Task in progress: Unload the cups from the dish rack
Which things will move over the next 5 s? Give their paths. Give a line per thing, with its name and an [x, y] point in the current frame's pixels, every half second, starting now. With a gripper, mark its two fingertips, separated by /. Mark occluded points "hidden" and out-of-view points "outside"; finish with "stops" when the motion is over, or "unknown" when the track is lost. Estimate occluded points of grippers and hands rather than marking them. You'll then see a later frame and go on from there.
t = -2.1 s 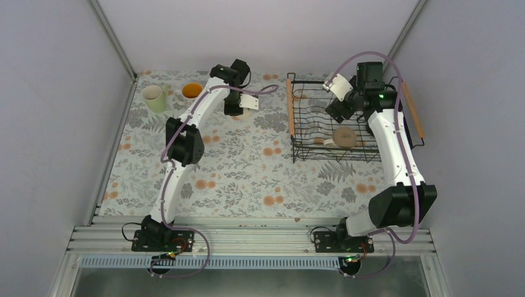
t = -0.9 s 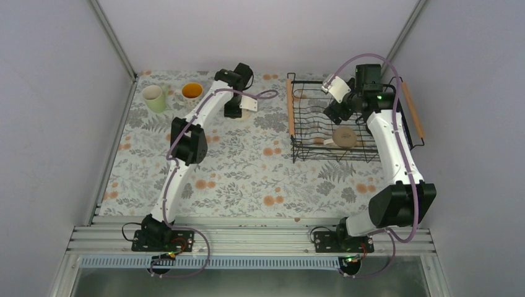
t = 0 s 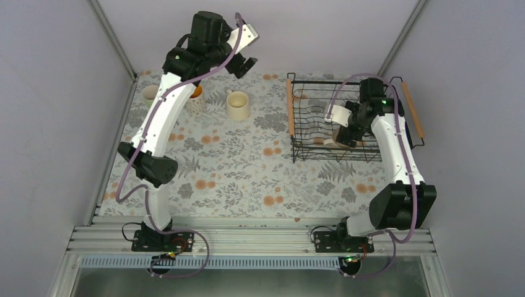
beige mug with tan base: [344, 138] [344, 138] [344, 138] [345, 138] [345, 135] [347, 127] [342, 96] [327, 73] [317, 71] [306, 71] [302, 70]
robot's left gripper: [237, 36]/[256, 61] [241, 46]/[259, 70] [235, 38]/[255, 63] [239, 43]/[257, 67] [243, 48]/[258, 69] [248, 53]/[263, 74] [271, 46]/[282, 73] [286, 67]/[290, 86] [291, 59]/[289, 78] [299, 67]/[296, 83] [300, 74]/[299, 77]
robot's right gripper: [338, 141]/[345, 116] [334, 139]/[333, 118] [332, 142]/[329, 125] [330, 146]/[328, 133] [327, 144]/[326, 140] [328, 129]/[327, 126] [323, 87]/[324, 83] [318, 54]/[321, 50] [311, 54]/[312, 50] [302, 51]/[303, 47] [298, 51]/[299, 47]

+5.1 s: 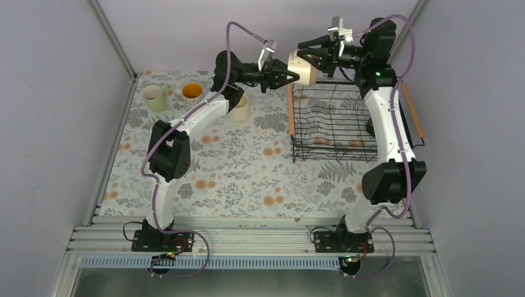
beige mug with tan base: [302, 70] [297, 68] [260, 61] [175, 90] hidden [166, 152] stops
robot's left gripper: [299, 75]/[299, 77] [298, 77]/[298, 79] [264, 66]/[265, 69] [176, 116]/[177, 118] [167, 148]/[167, 150] [165, 155]/[165, 157] [169, 164]/[169, 165] [167, 154]/[168, 166] [171, 117]/[177, 137] [181, 89]/[192, 109] [195, 86]/[207, 106]
robot's right gripper: [298, 51]/[299, 47] [295, 64]/[301, 40] [309, 63]/[330, 38] [322, 83]/[343, 62] [324, 89]/[344, 67] [329, 96]/[348, 74] [329, 97]/[348, 75] [345, 107]/[363, 86] [366, 119]/[384, 106] [359, 133]/[382, 128] [370, 130]/[394, 128]

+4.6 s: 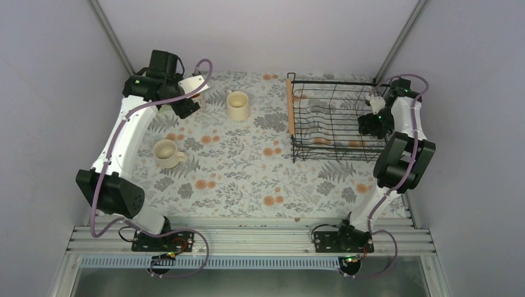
black mug: [380, 121] [380, 120] [380, 119] [376, 117] [372, 116] stops
robot's left gripper: [186, 89]/[197, 108] [195, 86]/[207, 106] [198, 91]/[210, 110] [200, 93]/[212, 111] [207, 97]/[218, 115] [211, 95]/[222, 114] [212, 96]/[223, 113] [213, 95]/[223, 112] [214, 96]/[223, 112] [217, 98]/[224, 111] [220, 99]/[227, 112]
robot's right gripper: [361, 132]/[384, 128] [369, 131]/[394, 129] [374, 131]/[399, 128] [372, 128]/[394, 123] [368, 131]/[388, 126] [369, 129]/[390, 121] [368, 132]/[387, 123] [365, 138]/[382, 129] [371, 128]/[383, 122] [371, 126]/[376, 124] [375, 125]/[377, 124]

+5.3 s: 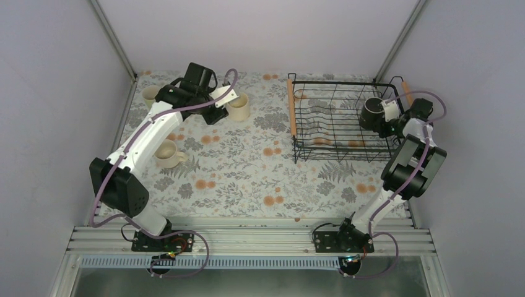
black mug: [372, 113] [373, 99] [355, 65] [330, 66] [304, 69] [285, 70] [283, 71] [258, 97] [232, 125] [212, 148] [213, 150]
robot's left gripper: [221, 103]/[227, 115] [225, 89]/[237, 107] [246, 76]/[260, 104] [256, 65]/[274, 91] [262, 64]/[280, 87] [269, 66]/[274, 71] [266, 65]/[270, 69] [237, 62]/[239, 64] [221, 98]/[221, 101] [212, 134]/[211, 136] [214, 141]/[214, 143]
robot's right gripper: [375, 125]/[378, 124] [375, 112]/[378, 111] [361, 82]/[363, 80] [320, 73]/[320, 72] [300, 81]/[300, 81] [295, 83]/[294, 84] [296, 83]/[293, 84] [304, 75]/[315, 64] [329, 75]/[354, 59] [331, 90]/[355, 72] [331, 96]/[355, 77]

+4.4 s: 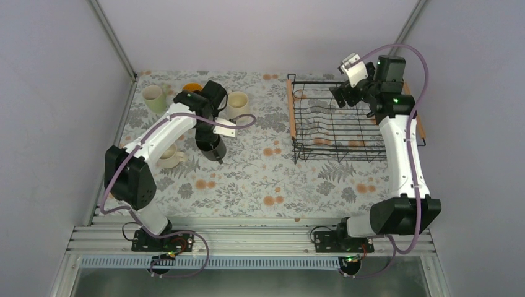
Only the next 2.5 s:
robot's left gripper: [212, 133]/[212, 135] [214, 141]/[214, 142] [215, 131]/[214, 148] [199, 86]/[210, 113] [157, 89]/[185, 105] [157, 90]/[186, 104]
robot's right gripper: [330, 89]/[355, 71] [331, 95]/[355, 77] [331, 96]/[355, 78] [327, 111]/[351, 91] [321, 128]/[345, 111] [317, 140]/[340, 125]

